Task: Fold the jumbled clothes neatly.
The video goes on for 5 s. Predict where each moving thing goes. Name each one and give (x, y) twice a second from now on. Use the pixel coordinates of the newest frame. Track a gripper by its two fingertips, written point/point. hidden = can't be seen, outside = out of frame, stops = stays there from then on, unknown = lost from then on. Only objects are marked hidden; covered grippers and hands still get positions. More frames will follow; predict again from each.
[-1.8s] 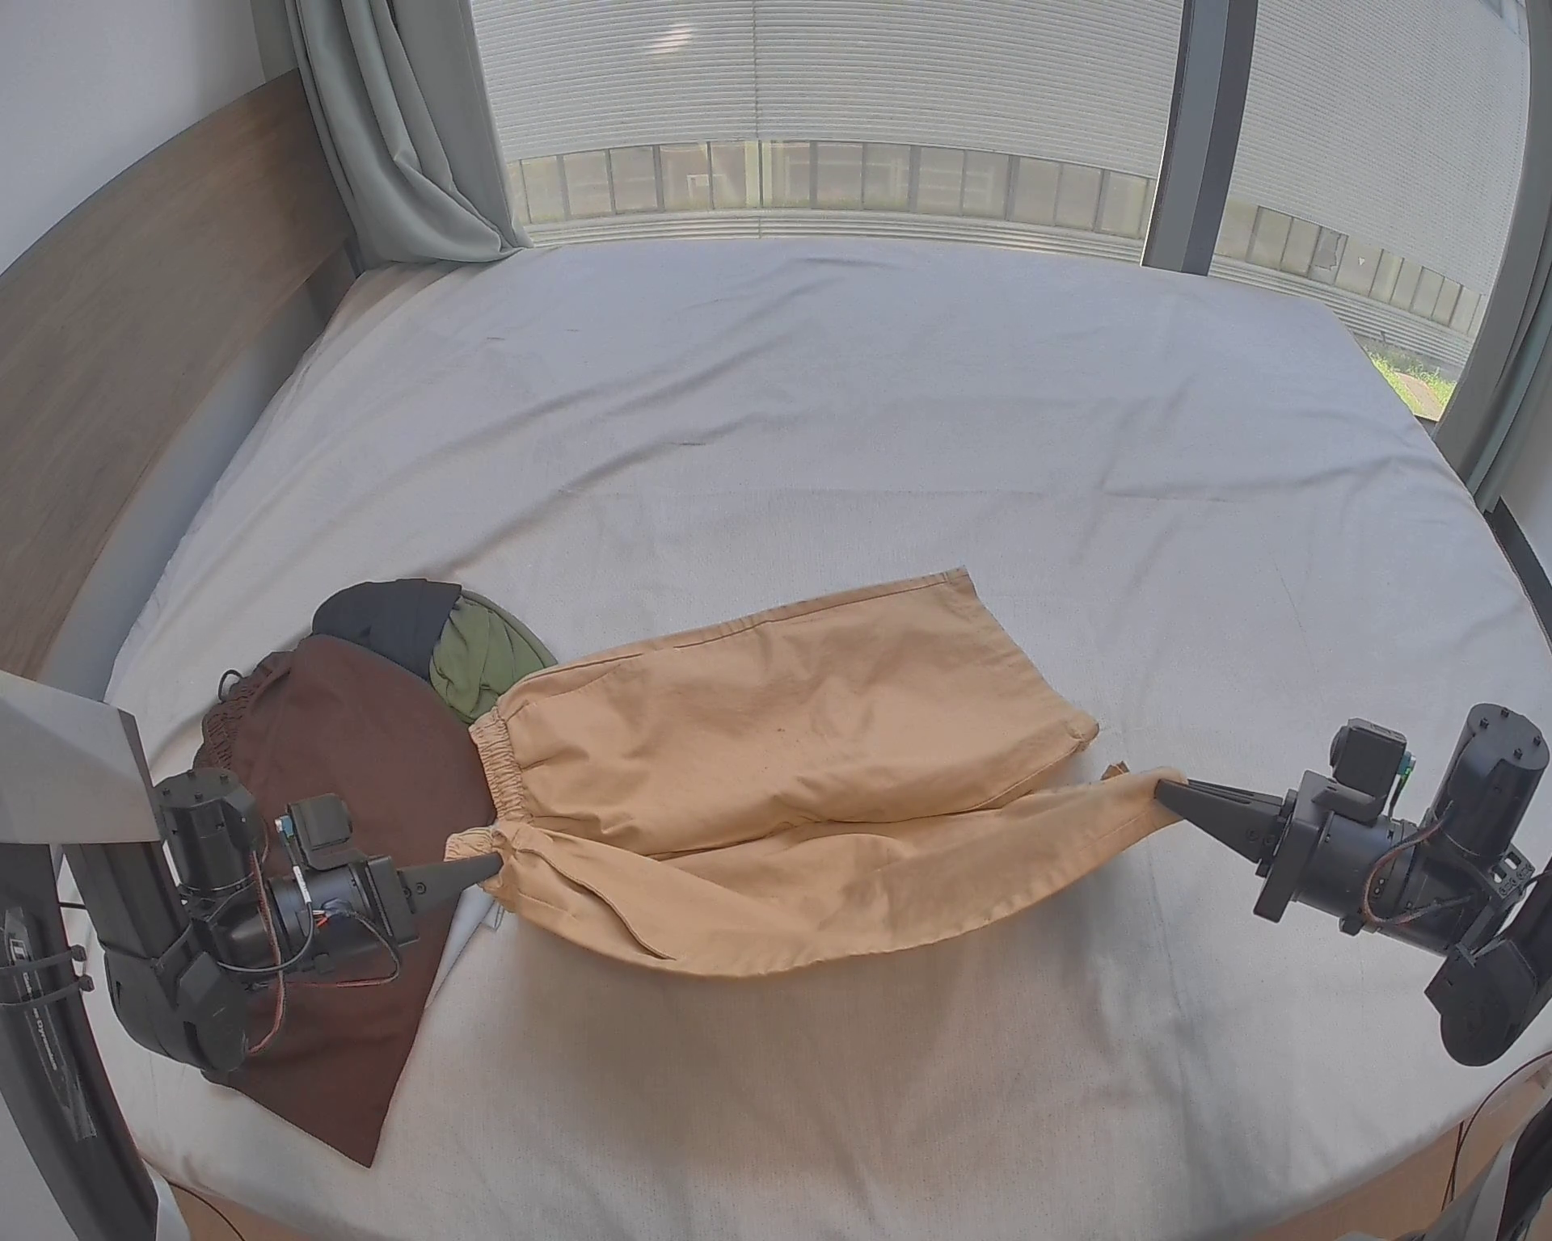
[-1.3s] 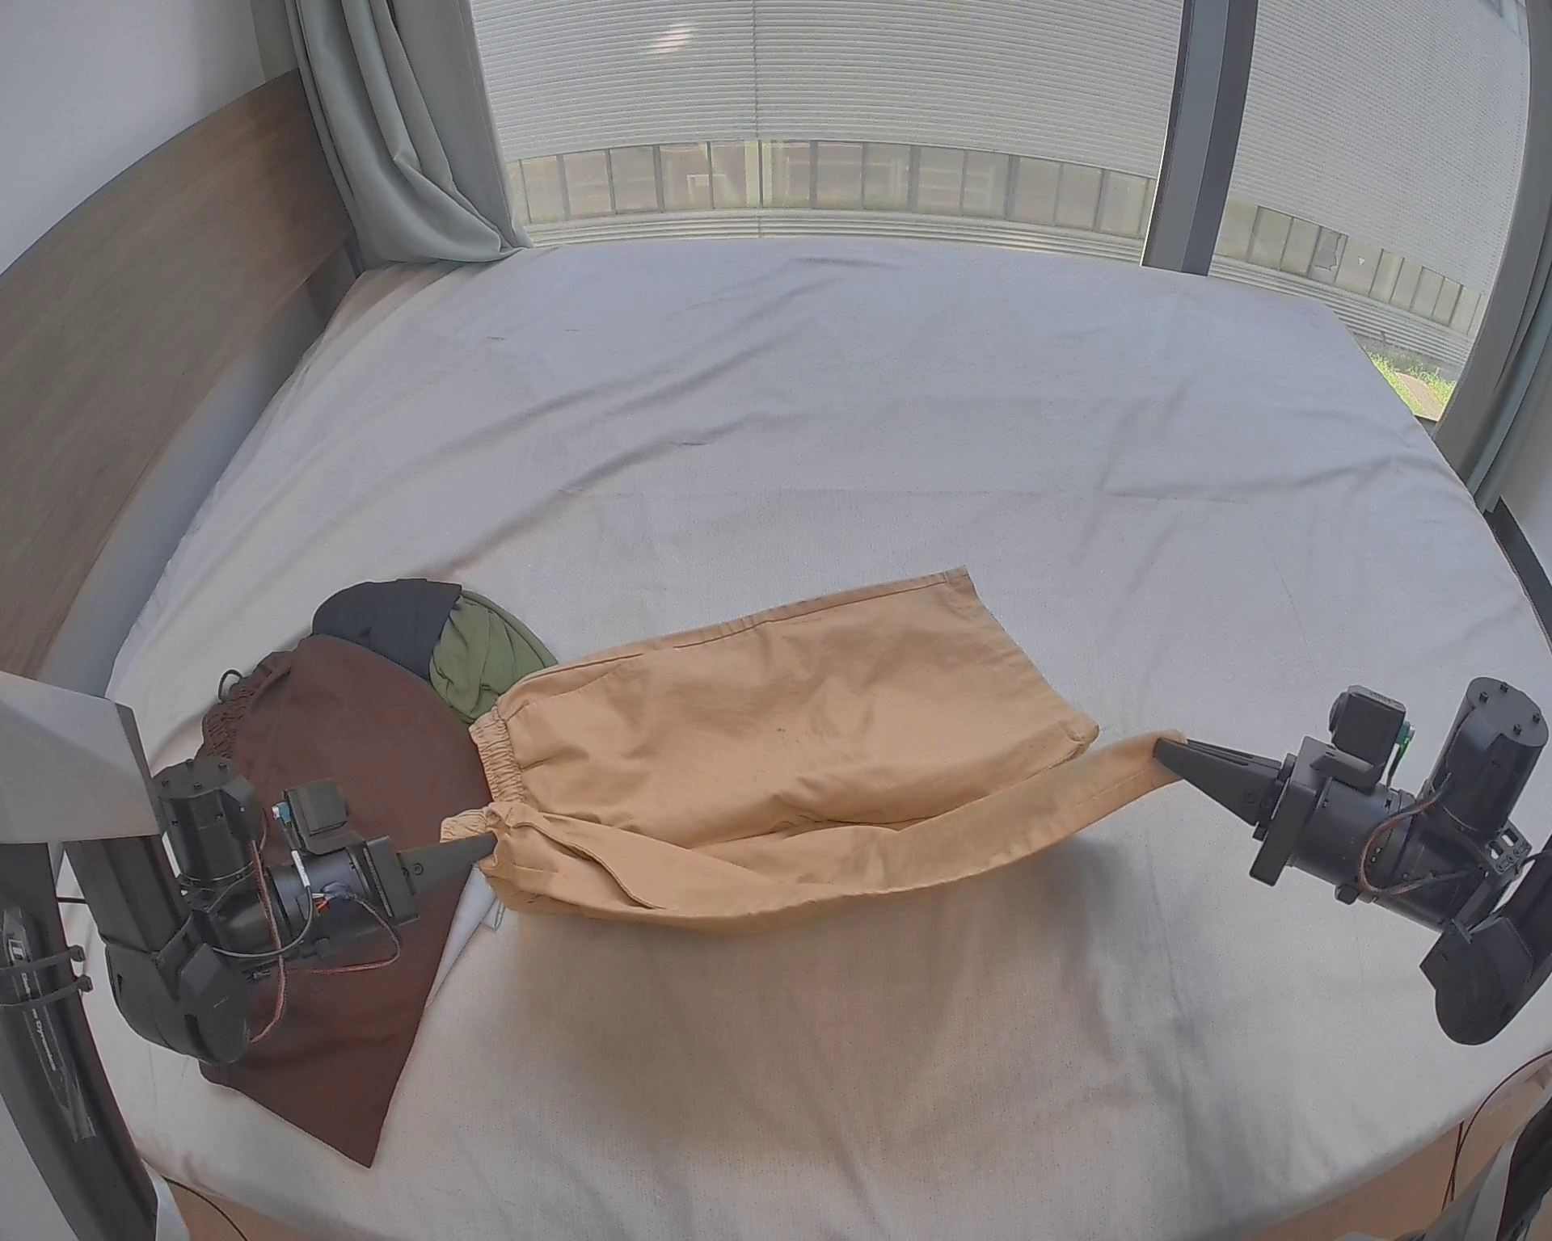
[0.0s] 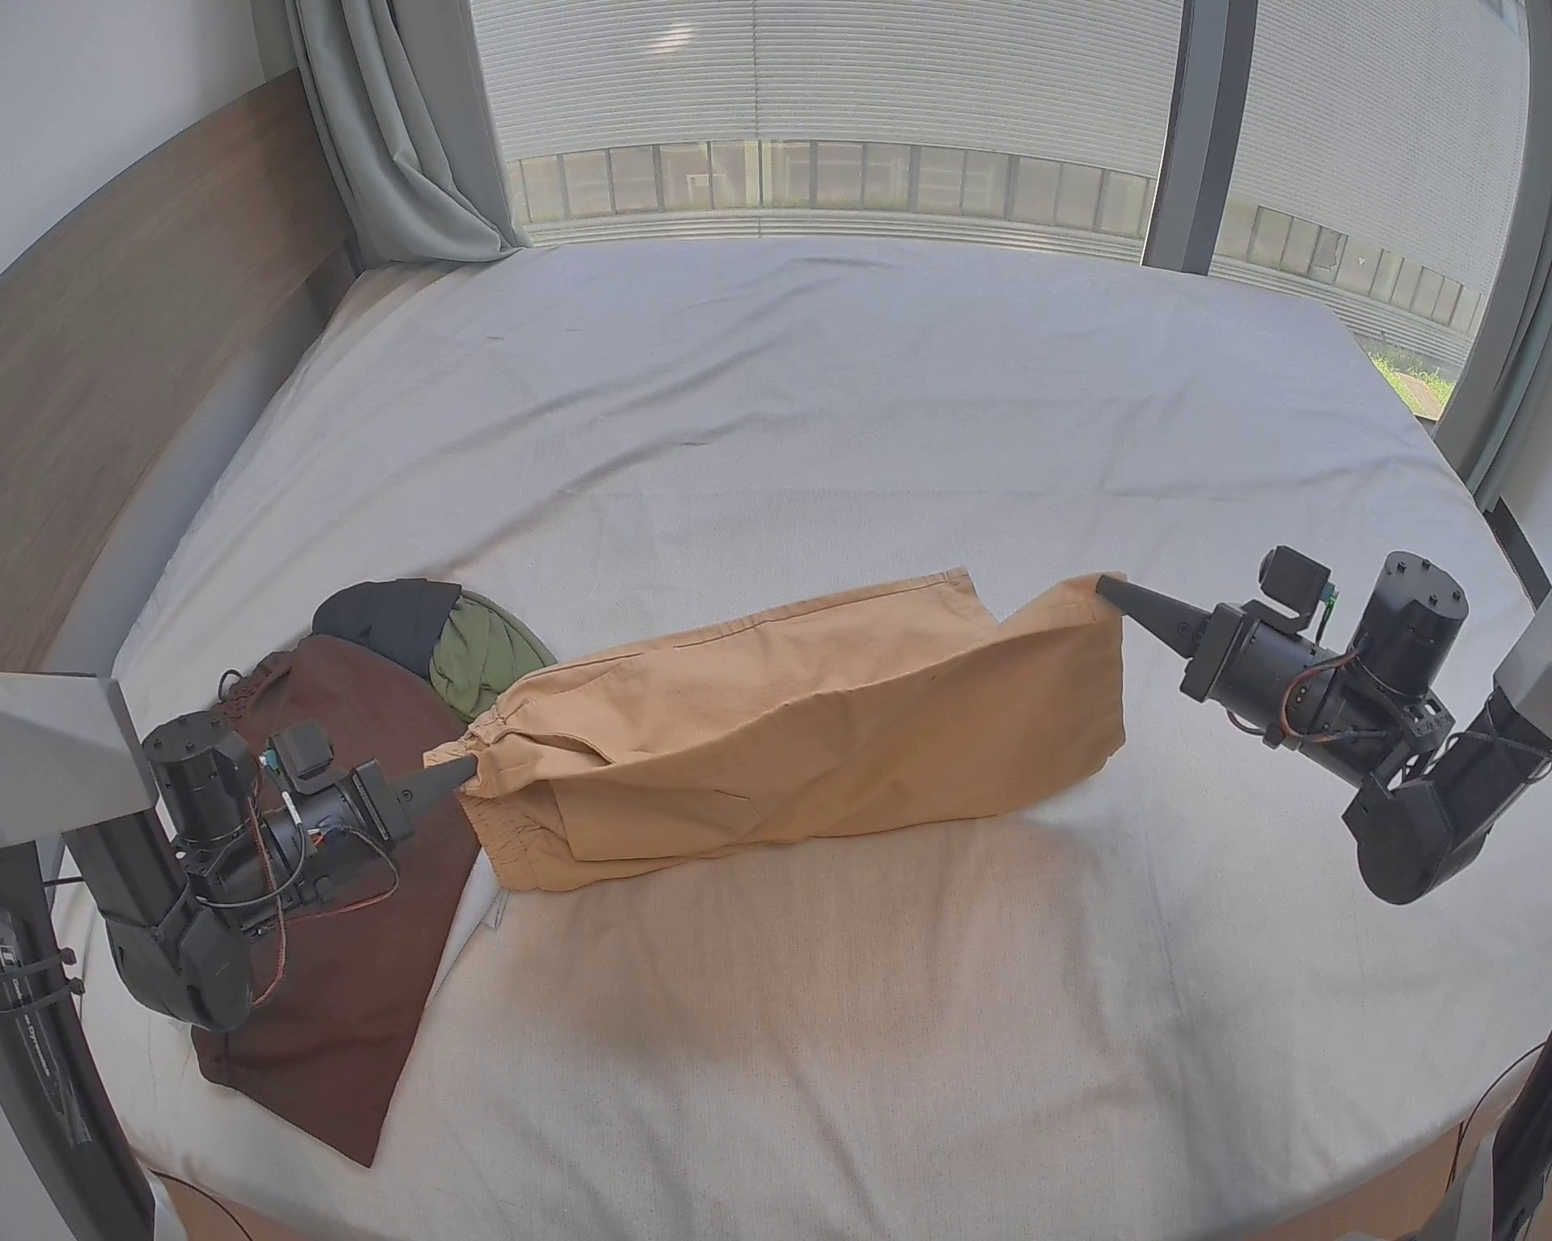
robot's left gripper: (471, 768)/(475, 766) (473, 744)/(477, 741) (480, 741)/(483, 738) (484, 741)/(488, 738) (485, 730)/(489, 727) (490, 733)/(493, 729) (488, 734)/(497, 725) (459, 726)/(503, 677) (462, 717)/(506, 668) (485, 722)/(533, 683) (495, 718)/(563, 715)
robot's right gripper: (1102, 579)/(1104, 579) (1094, 526)/(1096, 527) (1092, 507)/(1094, 508) (1070, 498)/(1072, 499) (1043, 504)/(1045, 505) (1027, 520)/(1029, 521) (1016, 531)/(1021, 533) (984, 527)/(1038, 548) (977, 582)/(1032, 599) (990, 643)/(1041, 651) (995, 712)/(1044, 720)

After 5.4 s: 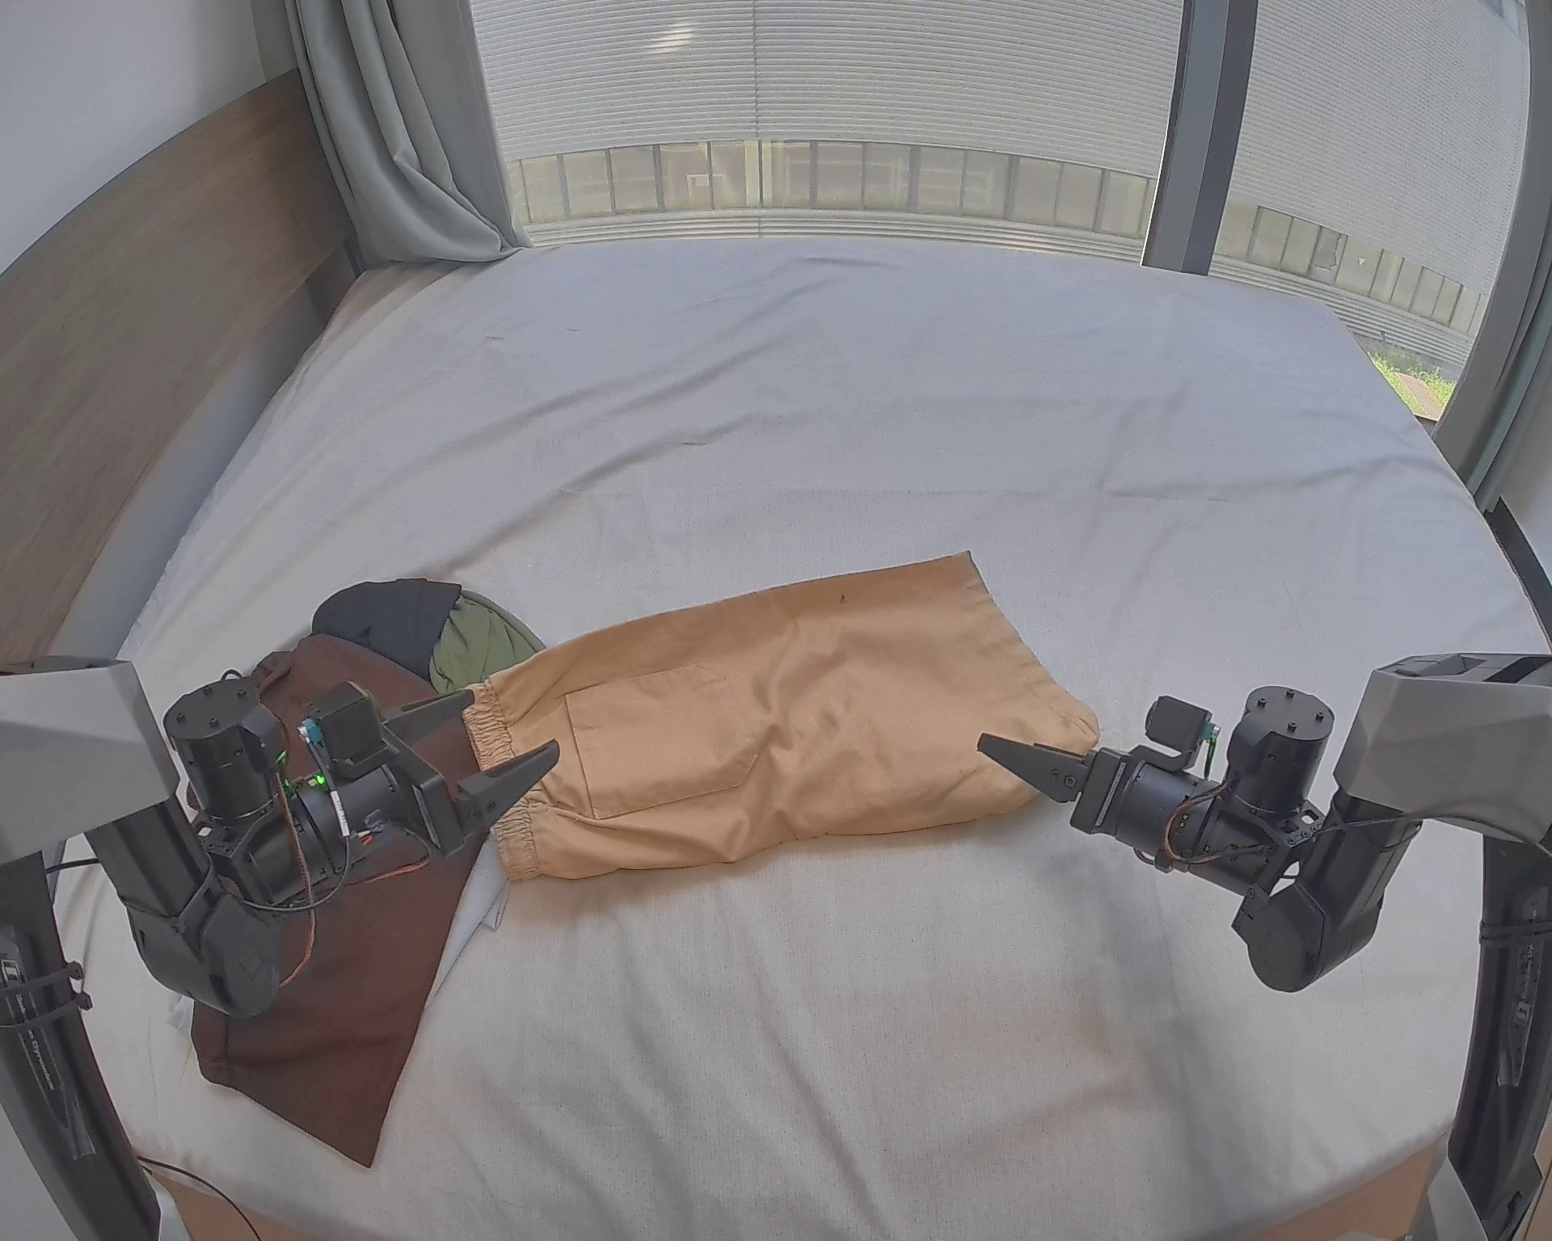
tan shorts: (783, 725) (783, 725) (783, 725) (783, 725) (783, 725) (783, 725) (784, 727) (795, 743) (828, 784) (862, 825) (878, 846)
robot's right gripper: (984, 738)/(1035, 745) (972, 779)/(1024, 786) (958, 806)/(1011, 812) (933, 796)/(990, 803) (913, 761)/(968, 781) (913, 758)/(966, 780) (941, 778)/(944, 779) (952, 806)/(955, 807) (972, 838)/(976, 839) (1019, 905)/(1023, 905) (1052, 953)/(1056, 953)

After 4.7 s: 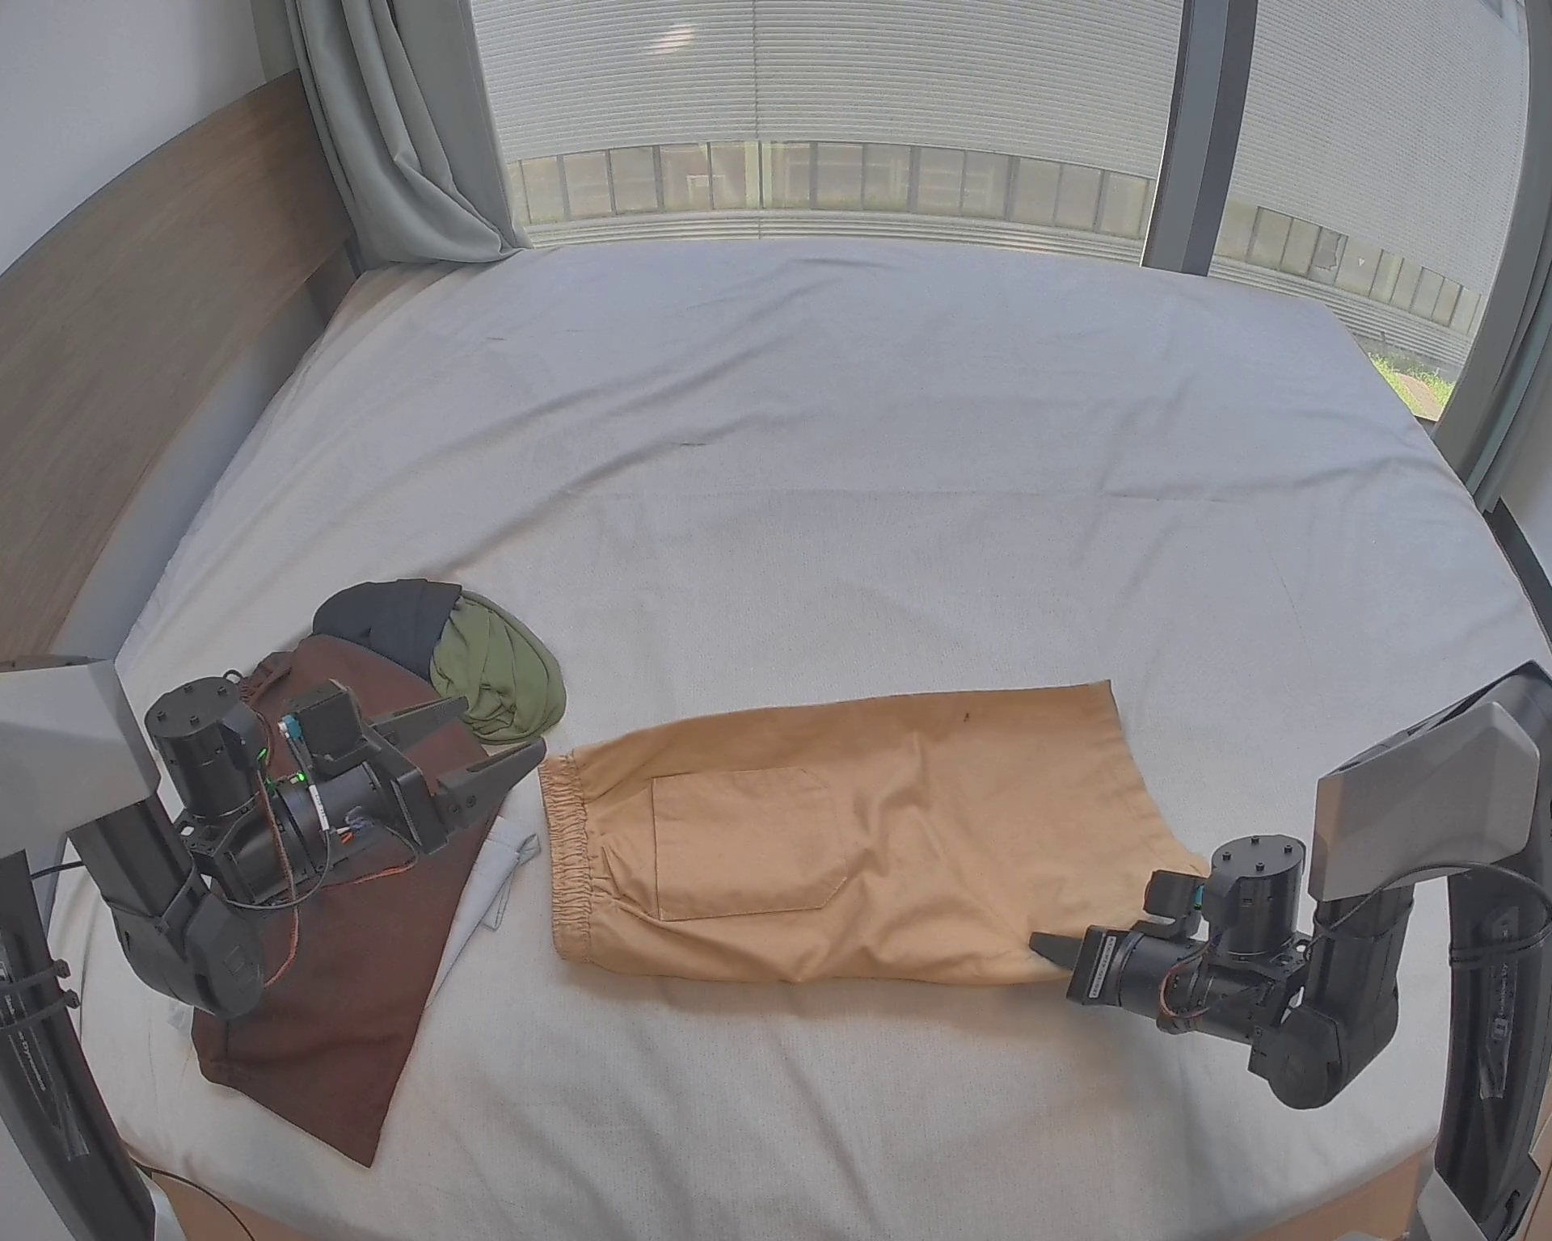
robot's left gripper: (468, 706)/(541, 749) (480, 704)/(554, 747) (482, 698)/(556, 742) (484, 692)/(558, 739) (484, 690)/(557, 737) (482, 681)/(555, 729) (478, 675)/(552, 724) (479, 694)/(551, 739) (501, 792)/(559, 811) (525, 880)/(583, 893) (558, 927)/(618, 937)
robot's right gripper: (1034, 936)/(1039, 936) (1051, 954)/(1056, 954) (1017, 978)/(1098, 974) (996, 1073)/(1068, 1036) (1024, 955)/(1093, 936) (1028, 966)/(1099, 955) (1028, 945)/(1098, 930) (1015, 919)/(1085, 896) stops

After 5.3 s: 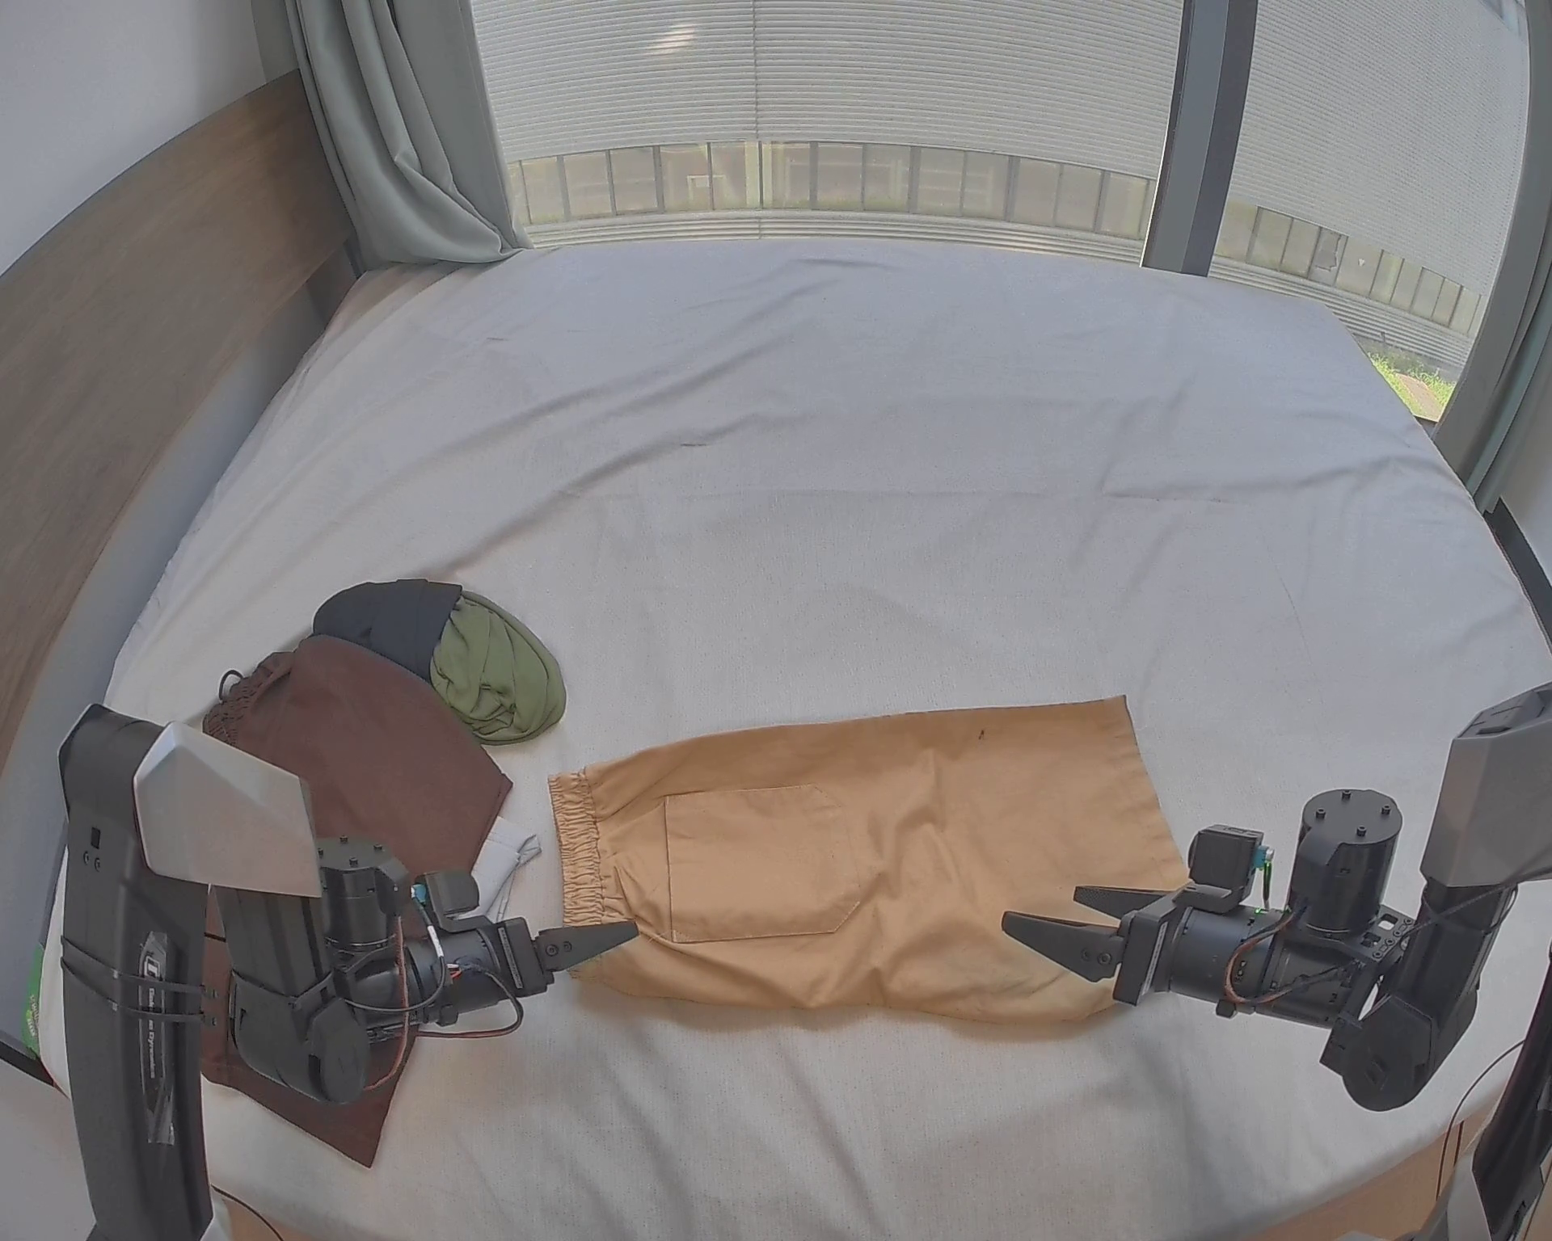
tan shorts: (888, 865) (888, 865) (888, 865) (883, 865) (875, 863) (827, 868) (782, 870) (762, 870) (767, 871) (784, 875) (800, 873)
robot's left gripper: (579, 948)/(635, 936) (602, 929)/(658, 899) (610, 919)/(667, 885) (626, 894)/(633, 890) (615, 894)/(622, 890) (562, 870)/(569, 866) (507, 843)/(512, 839) (483, 837)/(488, 835) (512, 833)/(517, 830) (557, 836)/(563, 834) (597, 825)/(604, 823)

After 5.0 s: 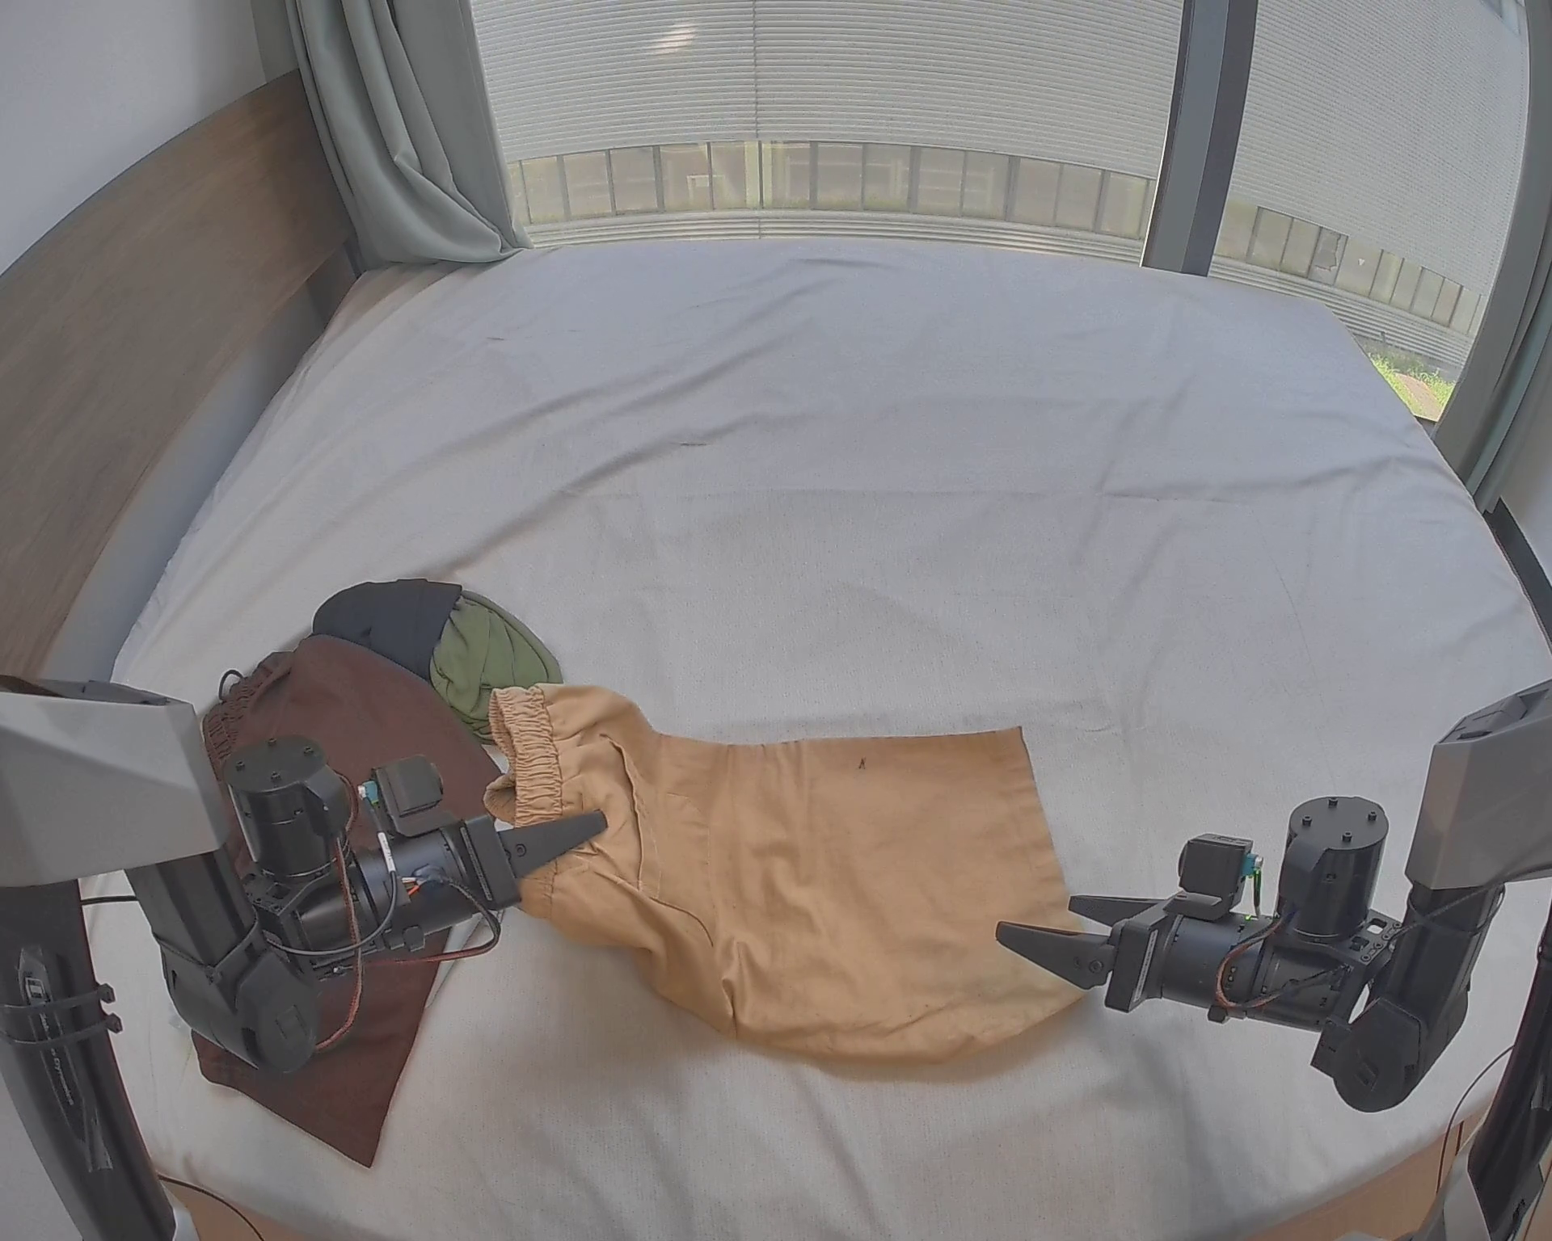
tan shorts: (800, 873) (821, 869) (843, 864) (862, 869) (880, 878) (899, 888) (908, 893) (919, 900) stops
robot's left gripper: (597, 825)/(604, 823) (643, 805)/(650, 802) (703, 789)/(709, 785) (779, 793)/(785, 789) (853, 823)/(860, 820) (888, 848)/(896, 846) (900, 854)/(923, 848) (875, 843)/(937, 827) (824, 832)/(889, 826) (785, 832)/(853, 836) (759, 846)/(825, 855)
robot's right gripper: (1001, 925)/(1072, 898) (1001, 923)/(1072, 894) (1000, 920)/(1072, 892) (1000, 909)/(1072, 881) (1003, 876)/(1075, 852) (1006, 858)/(1079, 837) (1008, 855)/(1080, 834) (1011, 855)/(1083, 834) (987, 899)/(1060, 873) (971, 962)/(1045, 936) (970, 1000)/(1045, 974)

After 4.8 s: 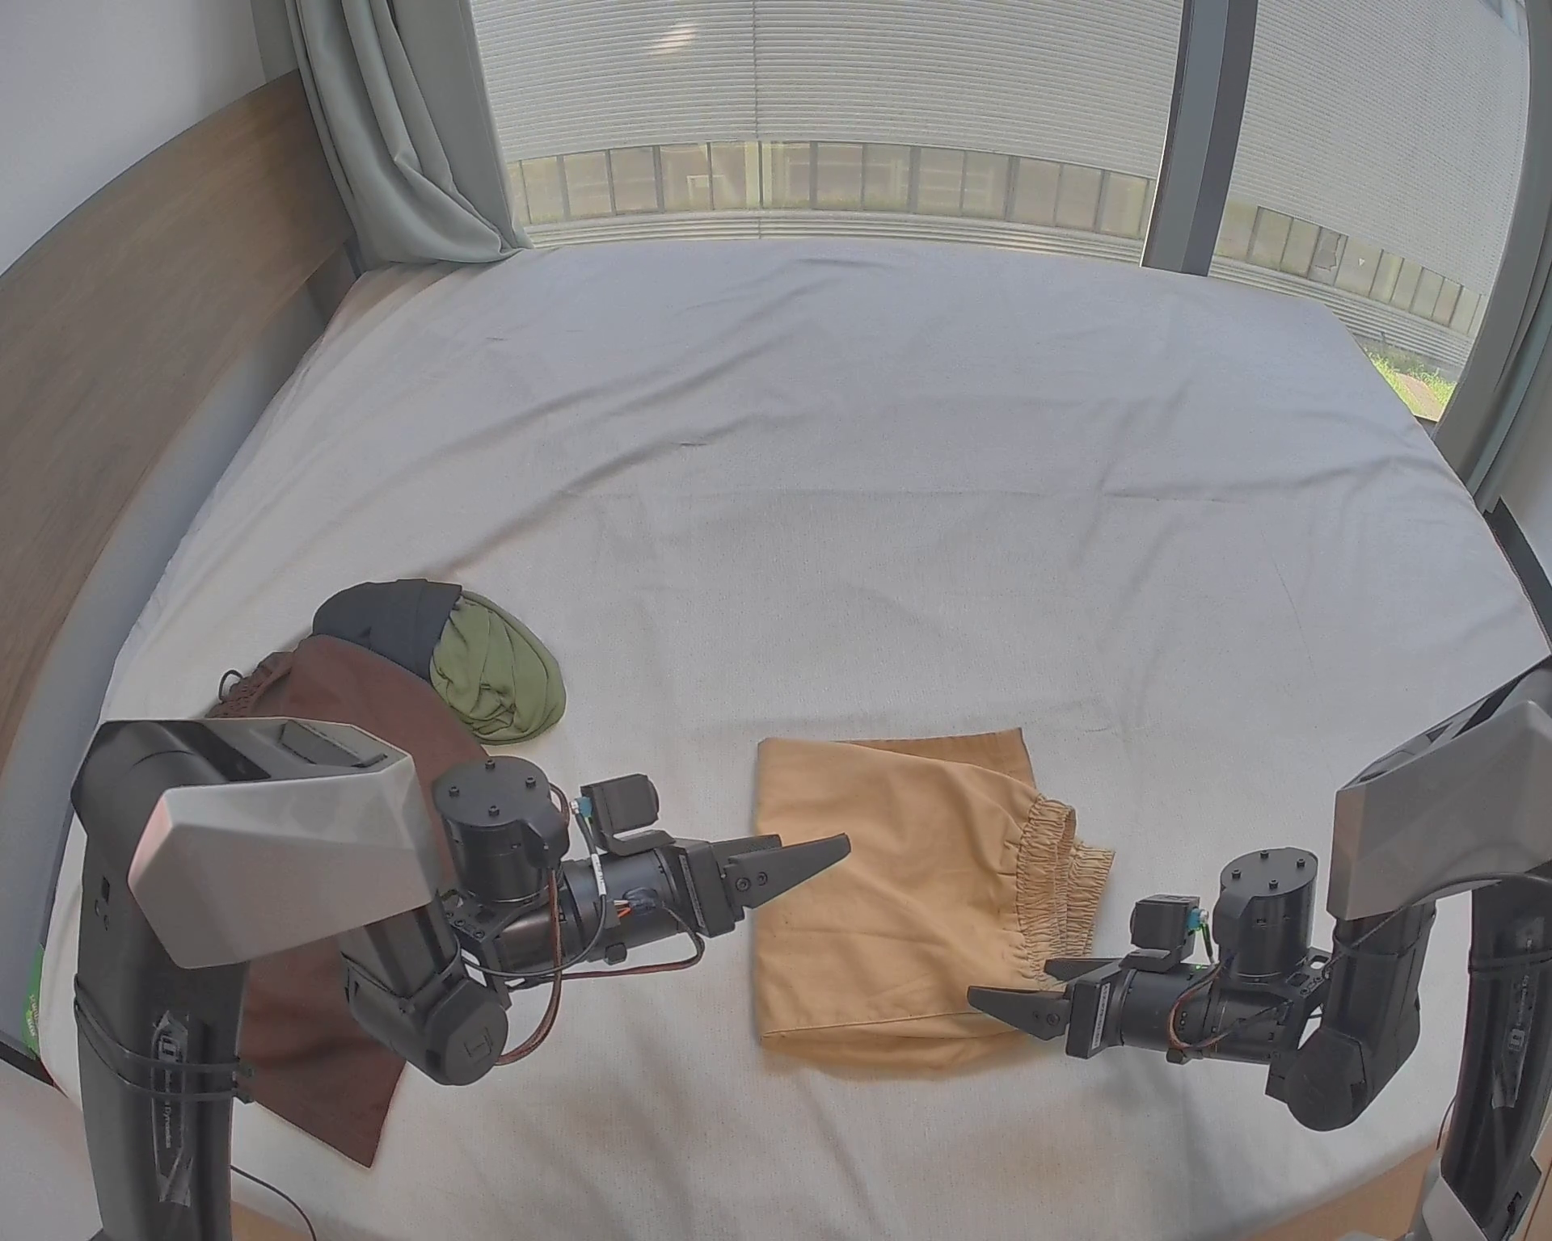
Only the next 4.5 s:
robot's left gripper: (777, 842)/(843, 847) (700, 850)/(759, 873) (619, 868)/(666, 919) (614, 865)/(662, 921) (617, 867)/(665, 925) (623, 870)/(671, 930) (625, 870)/(674, 930) (625, 873)/(675, 932) (627, 876)/(677, 936) (634, 887)/(682, 947)
robot's right gripper: (972, 990)/(1048, 965) (969, 1008)/(1044, 983) (973, 973)/(1048, 948) (1006, 847)/(1080, 837) (987, 848)/(1061, 840) (1018, 848)/(1024, 847) (1068, 817)/(1073, 817) (1059, 822)/(1083, 821) (1044, 871)/(1118, 854) (1048, 946)/(1120, 922)

